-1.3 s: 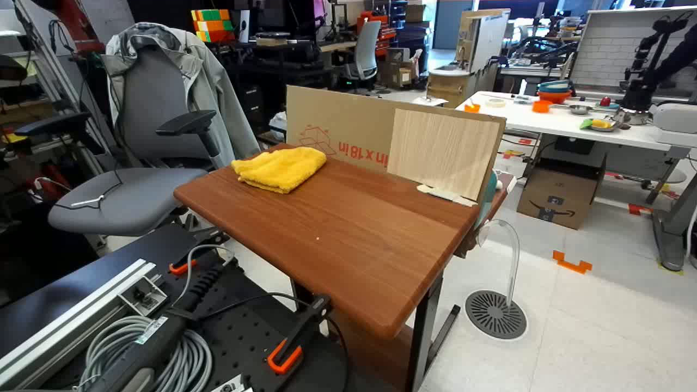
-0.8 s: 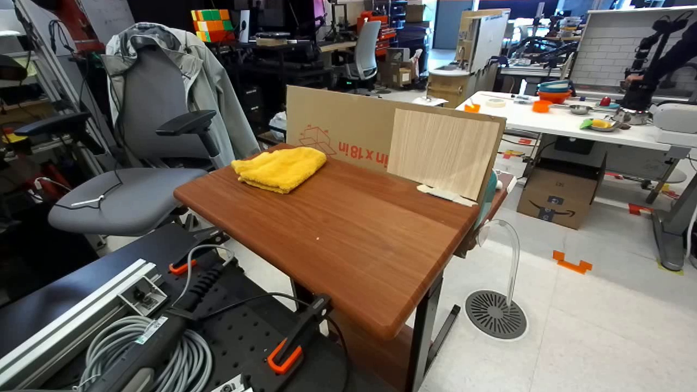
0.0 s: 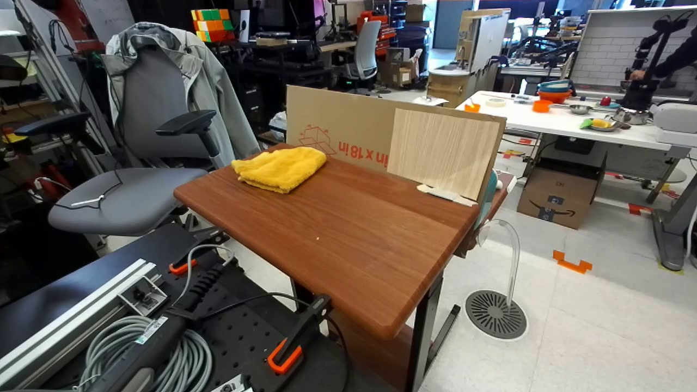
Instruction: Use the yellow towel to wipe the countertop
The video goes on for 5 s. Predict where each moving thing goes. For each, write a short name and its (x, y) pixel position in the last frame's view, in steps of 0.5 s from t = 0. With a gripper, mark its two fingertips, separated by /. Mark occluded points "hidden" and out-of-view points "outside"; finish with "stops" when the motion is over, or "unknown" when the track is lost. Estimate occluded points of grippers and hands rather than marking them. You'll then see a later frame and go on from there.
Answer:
yellow towel: (280, 170) (280, 170) (280, 170) (282, 170) (288, 170) (293, 171) (327, 178) (356, 189) (355, 188) (380, 210) (401, 230)
gripper: (156, 15)/outside (242, 90)/(251, 70) (265, 133)/(277, 116) (267, 157)/(281, 142) (275, 166)/(290, 152) (292, 179)/(307, 165) (331, 187)/(349, 171) (354, 199)/(374, 181) (350, 197)/(368, 179) (359, 225)/(381, 206) (395, 264)/(424, 241)

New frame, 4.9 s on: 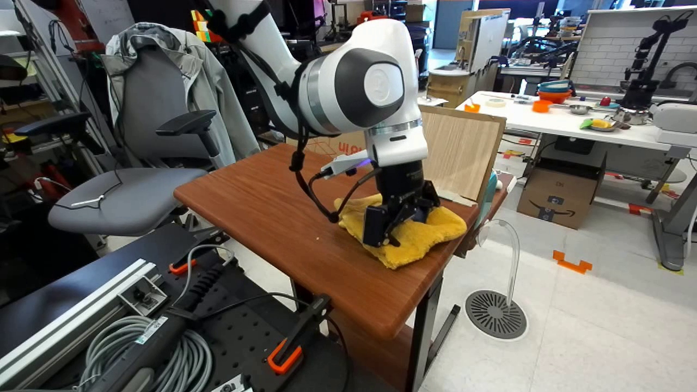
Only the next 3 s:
yellow towel: (401, 229) (364, 224) (302, 202) (283, 183) (310, 174) (355, 195) (357, 210)
gripper: (394, 261)/(422, 238) (372, 258)/(392, 232) (313, 229)/(325, 207) (268, 202)/(277, 183) (318, 196)/(331, 175) (359, 220)/(377, 197) (360, 239)/(381, 214)

